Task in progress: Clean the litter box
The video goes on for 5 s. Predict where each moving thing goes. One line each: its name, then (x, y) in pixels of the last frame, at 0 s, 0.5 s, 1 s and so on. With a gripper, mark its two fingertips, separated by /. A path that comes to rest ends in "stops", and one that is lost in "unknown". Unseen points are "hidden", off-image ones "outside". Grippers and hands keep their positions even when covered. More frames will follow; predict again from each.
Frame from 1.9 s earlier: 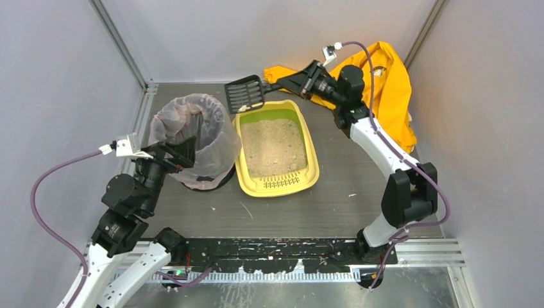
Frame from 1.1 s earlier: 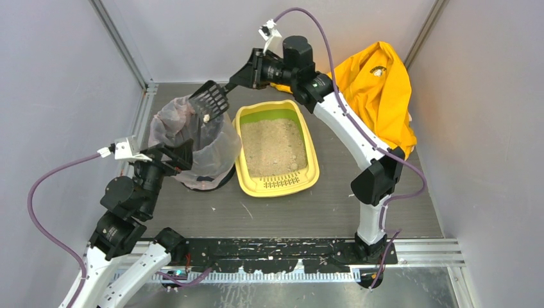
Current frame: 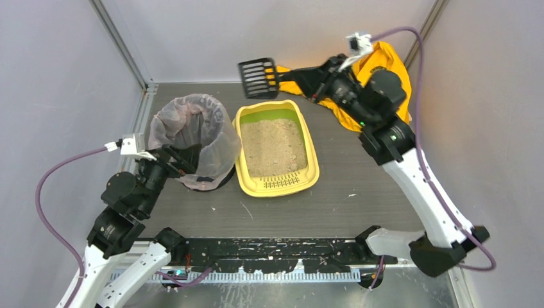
black slotted litter scoop: (265, 77) (285, 111) (283, 106) (297, 121) (297, 134) (293, 140) (290, 144) (287, 149) (283, 146) (280, 137) (279, 137)
robot's left gripper: (176, 144)/(200, 143) (200, 106)/(225, 102) (172, 38)/(206, 32) (211, 62)/(238, 57) (214, 59)/(240, 53) (185, 49)/(215, 47) (164, 40)/(194, 35) (161, 33)/(188, 26) (163, 42)/(188, 33) (166, 46)/(189, 38) (164, 47)/(189, 40)
robot's right gripper: (287, 73)/(290, 71) (300, 101)/(303, 101) (293, 90)/(296, 90) (304, 108)/(308, 108) (294, 121)/(298, 120) (282, 126)/(285, 124) (281, 131)/(285, 129) (281, 137)/(285, 136) (279, 131)/(283, 131) (281, 117)/(285, 117) (282, 122)/(285, 123)

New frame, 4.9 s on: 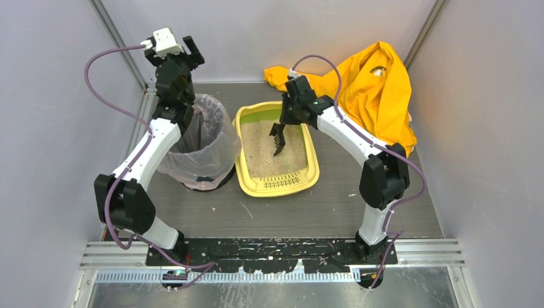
black slotted litter scoop: (279, 135) (282, 145) (286, 148) (277, 154) (271, 158) (269, 159) (269, 158) (270, 154) (273, 147) (277, 141) (279, 133)
robot's right gripper: (281, 121)/(284, 121) (286, 131)/(289, 131) (290, 135)/(294, 135) (282, 141)/(285, 142) (276, 148)/(278, 149) (274, 148)/(276, 149) (277, 146)/(279, 148) (285, 133)/(287, 134) (288, 130)/(290, 131) (295, 125)/(297, 127) (303, 120)/(305, 122)

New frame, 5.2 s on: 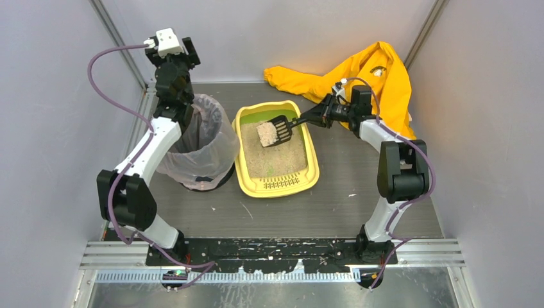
black slotted litter scoop: (280, 129) (281, 115) (280, 121) (284, 128) (283, 127) (283, 127) (278, 132) (283, 127) stops
robot's left gripper: (162, 46)/(184, 40) (163, 36)/(185, 28) (166, 44)/(188, 36) (170, 45)/(191, 38) (173, 46)/(195, 38) (178, 46)/(200, 39) (185, 45)/(206, 39) (188, 43)/(209, 37) stops

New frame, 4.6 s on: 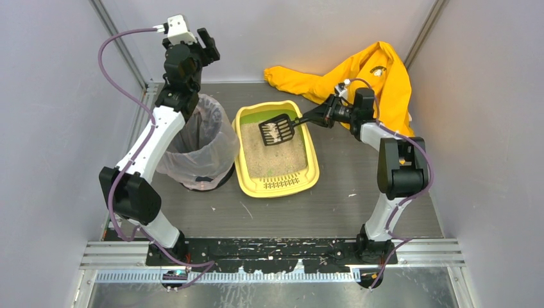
black slotted litter scoop: (283, 128) (280, 128) (278, 130) (282, 132) (283, 119) (269, 97) (249, 94) (229, 98) (212, 108) (209, 110) (205, 112)
robot's left gripper: (190, 44)/(211, 38) (191, 44)/(212, 38) (191, 47)/(212, 42) (191, 49)/(212, 44) (185, 51)/(208, 46) (160, 56)/(182, 49) (155, 74)/(176, 66) (149, 79)/(170, 71) (147, 85)/(167, 78) (142, 83)/(163, 76) (141, 84)/(161, 76)
robot's right gripper: (303, 116)/(303, 118) (298, 119)/(299, 121) (298, 117)/(298, 119) (299, 122)/(300, 123) (305, 108)/(307, 110) (290, 74)/(291, 75) (270, 74)/(271, 75) (247, 77)/(249, 78) (228, 89)/(230, 89) (224, 83)/(226, 81) (222, 82)/(223, 80)

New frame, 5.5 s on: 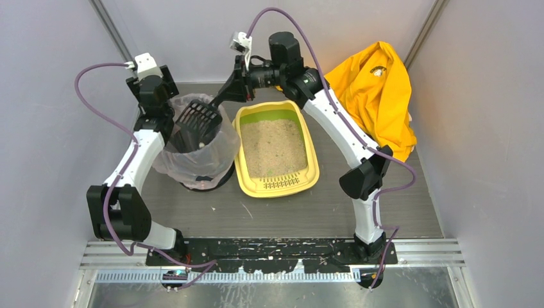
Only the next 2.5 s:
black slotted litter scoop: (202, 113) (216, 79) (245, 47) (277, 105) (286, 148) (287, 153)
robot's left gripper: (142, 87)/(163, 80) (143, 91)/(163, 83) (141, 97)/(161, 88) (142, 95)/(162, 84) (174, 83)/(199, 75) (185, 76)/(212, 69)
robot's right gripper: (218, 97)/(219, 94) (218, 88)/(219, 86) (285, 31)/(286, 31) (296, 97)/(298, 98) (289, 134)/(304, 132) (315, 116)/(338, 116)

